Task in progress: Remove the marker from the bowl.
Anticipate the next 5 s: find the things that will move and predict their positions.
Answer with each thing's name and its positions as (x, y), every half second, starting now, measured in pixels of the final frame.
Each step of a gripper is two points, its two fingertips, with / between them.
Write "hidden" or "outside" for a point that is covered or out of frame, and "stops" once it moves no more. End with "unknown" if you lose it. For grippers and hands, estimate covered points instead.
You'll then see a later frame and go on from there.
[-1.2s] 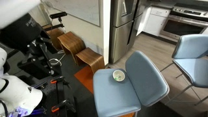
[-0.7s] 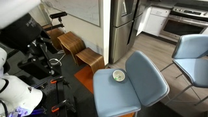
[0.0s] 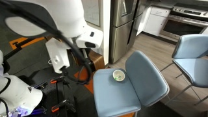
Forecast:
gripper: (92, 72)/(84, 60) (104, 70)/(95, 63) (112, 71)/(104, 65) (114, 74)/(107, 69) (117, 76)/(111, 72) (121, 79)/(115, 76) (120, 79)/(118, 78) (120, 79)/(119, 78) (122, 79)/(120, 78) (125, 82)/(123, 81) (122, 90)/(120, 89)

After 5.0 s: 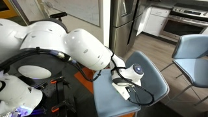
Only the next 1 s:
gripper: (122, 90)/(120, 89) (116, 92)/(115, 90) (117, 94)/(114, 89)

